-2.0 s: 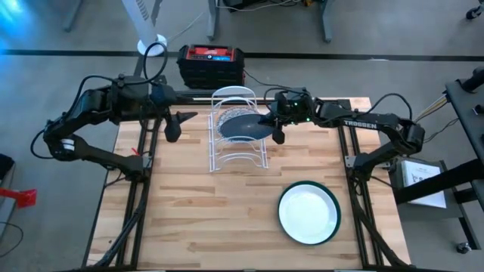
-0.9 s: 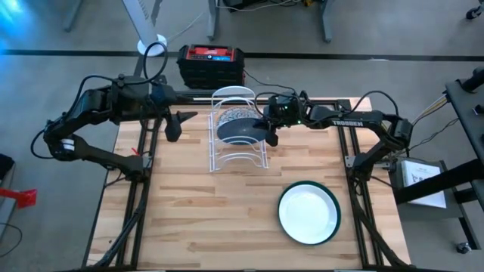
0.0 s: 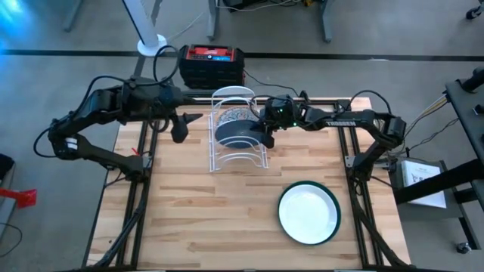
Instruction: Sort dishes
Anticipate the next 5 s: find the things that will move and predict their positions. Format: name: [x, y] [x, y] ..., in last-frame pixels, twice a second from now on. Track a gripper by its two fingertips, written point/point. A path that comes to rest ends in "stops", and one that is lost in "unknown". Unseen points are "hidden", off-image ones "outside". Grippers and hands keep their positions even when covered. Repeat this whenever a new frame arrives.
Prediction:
robot's left gripper: [198, 103]/[202, 114] [199, 103]/[203, 115] [199, 103]/[203, 115] [199, 103]/[203, 115] [199, 103]/[203, 115] [199, 103]/[203, 115] [199, 103]/[203, 115] [201, 105]/[205, 116] [218, 117]/[221, 129] [225, 134]/[227, 147] [228, 147]/[230, 160]
robot's right gripper: [250, 129]/[251, 127] [249, 131]/[249, 129] [248, 131]/[249, 129] [248, 132]/[249, 127] [248, 132]/[249, 127] [251, 133]/[253, 125] [255, 137]/[257, 128] [284, 148]/[286, 139] [306, 165]/[307, 157] [312, 183]/[313, 175] [313, 189]/[314, 181]

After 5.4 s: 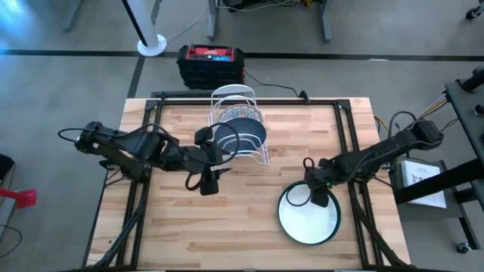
robot's left gripper: [229, 154]/[231, 168] [227, 158]/[228, 172] [223, 161]/[224, 175] [221, 160]/[223, 173] [221, 160]/[223, 173] [221, 160]/[223, 173] [221, 159]/[223, 172] [221, 158]/[223, 172] [225, 165]/[227, 178] stops
robot's right gripper: [314, 193]/[316, 184] [312, 192]/[313, 183] [310, 189]/[311, 179] [309, 190]/[309, 180] [307, 192]/[308, 182] [307, 194]/[308, 184] [307, 192]/[307, 189] [305, 191]/[305, 191] [305, 190]/[305, 190] stops

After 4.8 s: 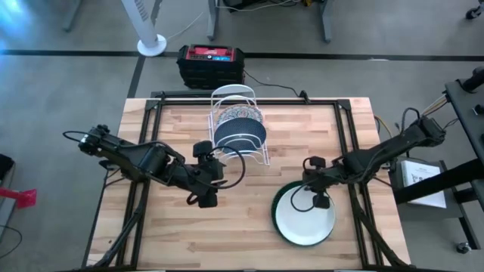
white plate: [305, 215] [303, 212] [302, 211] [299, 208] [298, 206] [298, 206] [298, 206] [300, 208] [302, 210] [304, 213] [301, 207]
green plate: [302, 214] [301, 210] [300, 209] [299, 207] [299, 207] [299, 207] [299, 207] [298, 206] stops
robot's left gripper: [226, 166]/[227, 180] [234, 177]/[234, 190] [255, 197]/[255, 209] [266, 193]/[269, 204] [274, 195]/[277, 207] [271, 192]/[274, 206] [280, 197]/[284, 210] [282, 197]/[283, 201] [286, 198]/[286, 201] [287, 202]/[288, 204] [287, 194]/[287, 196]
robot's right gripper: [305, 188]/[305, 187] [305, 185]/[304, 185] [304, 184]/[304, 184] [302, 183]/[302, 183] [300, 181]/[300, 181] [300, 181]/[300, 181] [300, 182]/[300, 182] [300, 183]/[299, 181] [304, 182]/[304, 172] [307, 175]/[308, 164] [316, 181]/[316, 170]

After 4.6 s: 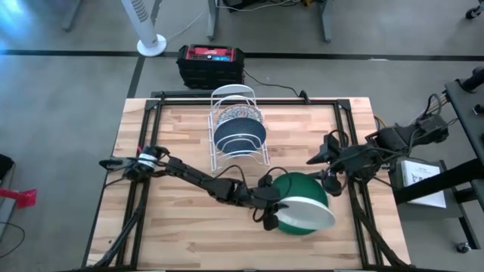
white plate: [304, 213] [300, 205] [296, 197] [293, 192] [294, 196] [296, 186] [297, 172] [294, 152] [290, 131] [283, 128] [276, 124]
robot's left gripper: [288, 202]/[289, 205] [283, 192]/[284, 194] [277, 184]/[278, 187] [275, 186]/[276, 189] [278, 188]/[279, 191] [273, 181]/[274, 189] [245, 160]/[248, 167] [219, 136]/[223, 143] [212, 130]/[216, 138] stops
robot's right gripper: [308, 175]/[308, 164] [318, 180]/[318, 169] [320, 191]/[319, 179] [311, 193]/[313, 181] [303, 195]/[303, 191] [307, 187]/[308, 183] [313, 158]/[314, 155] [309, 138]/[310, 135] [302, 125]/[303, 123] [302, 116]/[303, 114] [291, 112]/[291, 109]

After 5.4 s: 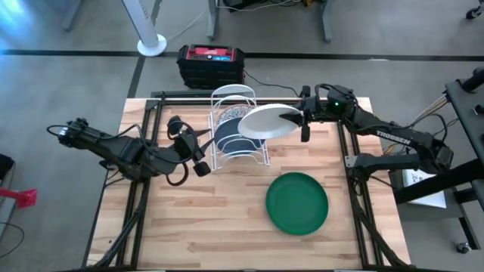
white plate: [270, 122] [265, 128] [261, 130] [257, 130] [256, 131] [255, 133] [255, 137] [255, 140] [253, 142] [250, 147] [248, 148]
robot's right gripper: [280, 115]/[280, 112] [275, 119]/[275, 116] [269, 120]/[269, 118] [267, 123]/[267, 121] [266, 124]/[266, 121] [266, 126]/[266, 123] [266, 130]/[266, 127] [266, 131]/[267, 128] [263, 135]/[263, 133] [257, 139]/[258, 137] [256, 140]/[256, 137]

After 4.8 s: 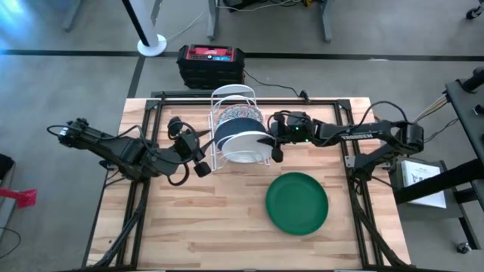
white plate: [249, 147] [247, 149] [247, 150] [246, 150] [245, 149] [244, 149] [244, 150] [242, 150] [239, 152] [236, 155] [237, 156]
robot's left gripper: [211, 131]/[215, 137] [214, 134]/[218, 140] [216, 136]/[219, 142] [216, 135]/[219, 142] [216, 135]/[219, 142] [216, 135]/[219, 142] [216, 136]/[219, 142] [216, 136]/[219, 142] [215, 138]/[219, 145] stops
robot's right gripper: [257, 140]/[257, 137] [254, 141]/[255, 139] [254, 141]/[254, 138] [253, 140]/[254, 137] [252, 138]/[252, 135] [251, 140]/[251, 137] [251, 140]/[251, 138] [251, 138]/[251, 136] [247, 142]/[248, 140] [244, 147]/[244, 142] [248, 147]/[249, 141]

